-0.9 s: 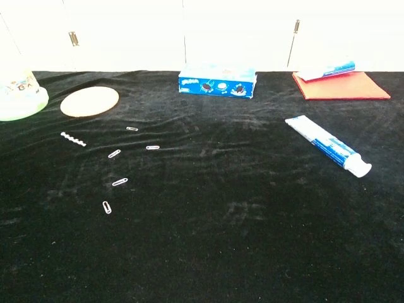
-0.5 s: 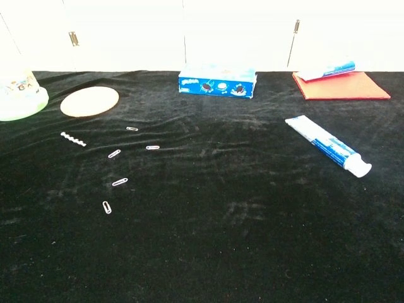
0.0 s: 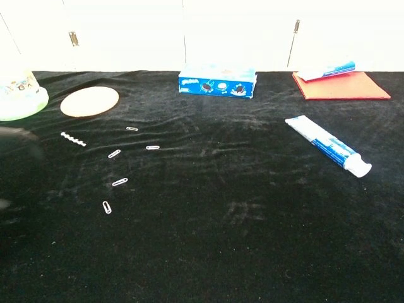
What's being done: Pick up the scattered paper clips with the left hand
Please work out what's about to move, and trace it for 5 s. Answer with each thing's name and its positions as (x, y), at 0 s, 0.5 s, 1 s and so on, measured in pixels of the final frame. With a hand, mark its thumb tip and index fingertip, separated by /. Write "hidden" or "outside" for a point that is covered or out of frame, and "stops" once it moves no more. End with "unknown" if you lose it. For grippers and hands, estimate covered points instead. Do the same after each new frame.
silver beaded magnetic rod: (73, 139) (73, 139) (73, 139) (72, 140) (66, 145) (62, 138) (64, 136) (82, 136) (108, 140) (112, 144) (104, 140)
metal paper clip: (114, 153) (114, 153) (114, 153) (114, 153) (114, 153) (114, 153) (114, 153) (114, 153) (114, 153) (113, 153) (107, 149)
left hand: (10, 204)/(43, 158) (73, 159)/(92, 137) (77, 145)/(86, 135) (74, 149)/(80, 141) (74, 150)/(73, 145) (68, 140)/(66, 135) (67, 136)/(65, 131) (83, 139)/(82, 133) (108, 143)/(107, 137) (113, 147)/(110, 141) (105, 143)/(102, 137)

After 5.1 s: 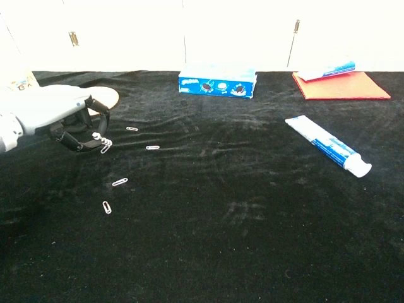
silver beaded magnetic rod: (102, 140) (100, 160) (113, 170) (113, 172) (105, 173) (98, 186) (97, 202) (101, 195) (102, 153) (93, 129) (87, 151)
metal paper clip: (106, 148) (106, 170) (117, 177) (117, 179) (109, 179) (103, 190) (101, 206) (105, 201) (106, 162) (97, 140) (90, 157)
metal paper clip: (120, 182) (120, 182) (119, 182) (117, 181) (112, 181) (106, 193) (104, 208) (108, 203) (109, 163) (99, 140) (92, 158)
metal paper clip: (107, 207) (107, 207) (107, 207) (107, 207) (107, 207) (107, 207) (107, 208) (111, 200) (113, 161) (102, 138) (95, 156)
left hand: (103, 142)/(100, 136) (100, 164)/(97, 157) (112, 173)/(110, 166) (112, 175)/(110, 168) (103, 176)/(101, 169) (96, 189)/(94, 182) (95, 206)/(94, 199) (99, 199)/(98, 191) (101, 155)/(98, 148) (92, 130)/(90, 125) (80, 146)/(99, 111)

